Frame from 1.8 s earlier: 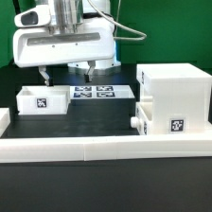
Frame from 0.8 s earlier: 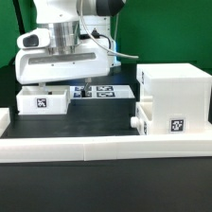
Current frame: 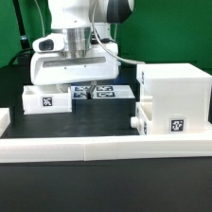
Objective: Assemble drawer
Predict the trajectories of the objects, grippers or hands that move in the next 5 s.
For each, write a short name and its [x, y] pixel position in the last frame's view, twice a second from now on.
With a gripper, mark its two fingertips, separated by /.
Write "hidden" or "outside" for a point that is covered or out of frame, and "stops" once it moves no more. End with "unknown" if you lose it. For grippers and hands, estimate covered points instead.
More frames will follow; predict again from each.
white drawer with knob: [47, 99] [54, 100] [58, 96] [68, 83] [73, 89] [82, 91] [90, 93] [91, 94] [107, 99] [108, 100] [111, 99]
gripper: [67, 101]/[85, 99] [72, 100]/[74, 100] [73, 100]/[74, 99] [85, 84]/[87, 83] [83, 88]/[84, 87] [83, 90]/[83, 89] [83, 91]/[83, 90] [83, 92]/[83, 91] [94, 96]/[94, 96] [95, 97]/[95, 96] [97, 96]/[97, 95]

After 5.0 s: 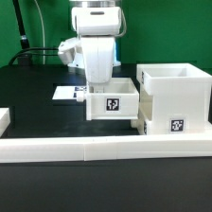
white drawer with knob: [111, 99] [114, 99] [116, 99] [120, 98] [120, 99] [121, 100] [122, 101] [123, 101] [124, 102] [125, 102] [129, 102]
gripper: [97, 96]/[97, 95] [100, 98]/[100, 97] [101, 98]/[101, 97] [105, 97]/[105, 96] [106, 98]/[106, 97] [106, 98]/[106, 98] [106, 98]/[106, 98] [108, 99]/[108, 98] [108, 99]/[108, 98] [108, 100]/[108, 99] [111, 100]/[111, 99]

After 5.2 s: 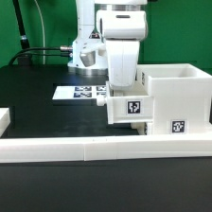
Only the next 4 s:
white drawer with knob: [132, 102] [132, 102] [131, 103] [131, 103] [131, 103] [135, 102] [144, 102] [159, 101] [167, 101]
gripper: [116, 99]/[116, 99] [118, 99]/[117, 99] [113, 89]/[111, 81] [84, 78]/[83, 69] [75, 82]/[73, 71] [75, 105]/[74, 90] [98, 108]/[98, 92] [122, 107]/[123, 90] [118, 105]/[121, 89]

